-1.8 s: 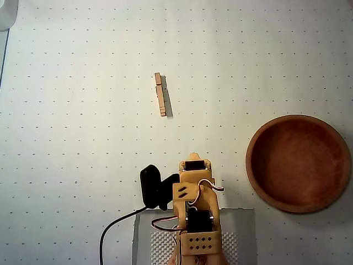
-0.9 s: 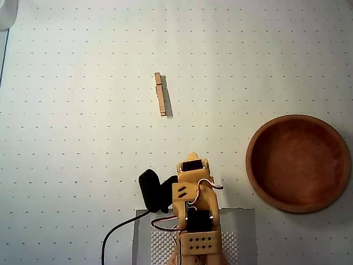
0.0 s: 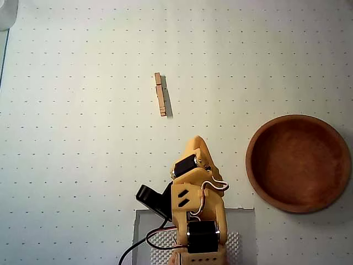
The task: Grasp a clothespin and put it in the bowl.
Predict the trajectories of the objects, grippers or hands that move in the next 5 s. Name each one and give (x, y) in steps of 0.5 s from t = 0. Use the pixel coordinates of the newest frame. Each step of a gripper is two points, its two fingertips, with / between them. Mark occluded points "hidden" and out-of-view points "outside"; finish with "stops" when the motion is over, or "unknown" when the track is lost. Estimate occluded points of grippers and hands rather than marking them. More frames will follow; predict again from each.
gripper: (197, 137)/(197, 137) (197, 103)/(197, 103) (195, 79)/(195, 79) (185, 96)/(185, 96) (183, 108)/(183, 108) (183, 112)/(183, 112) (177, 106)/(145, 108) (178, 100)/(145, 101) (180, 94)/(147, 93) (178, 100)/(146, 99) (172, 101)/(139, 102)

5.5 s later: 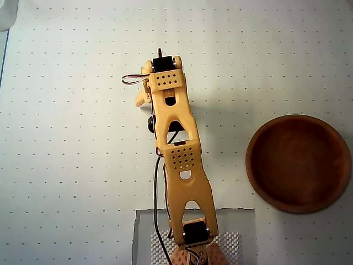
gripper: (171, 103)/(140, 103) (172, 104)/(140, 105) (171, 104)/(160, 104) (174, 106)/(170, 106) (187, 77)/(182, 76) (230, 97)/(225, 95) (271, 143)/(268, 140) (290, 165)/(286, 162) (294, 170)/(290, 167) (288, 165)/(285, 161) (291, 163)/(269, 143)

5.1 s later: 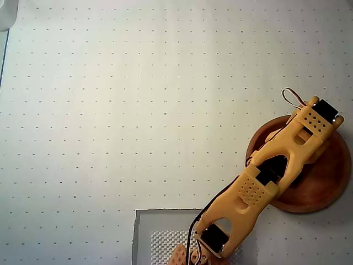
gripper: (291, 163)/(268, 142) (302, 150)/(278, 129) (298, 123)/(288, 115) (242, 99)/(242, 99) (205, 62)/(205, 62) (206, 84)/(206, 84) (204, 123)/(204, 123) (202, 139)/(202, 139) (201, 149)/(201, 149) (194, 149)/(194, 149) (194, 150)/(194, 150)

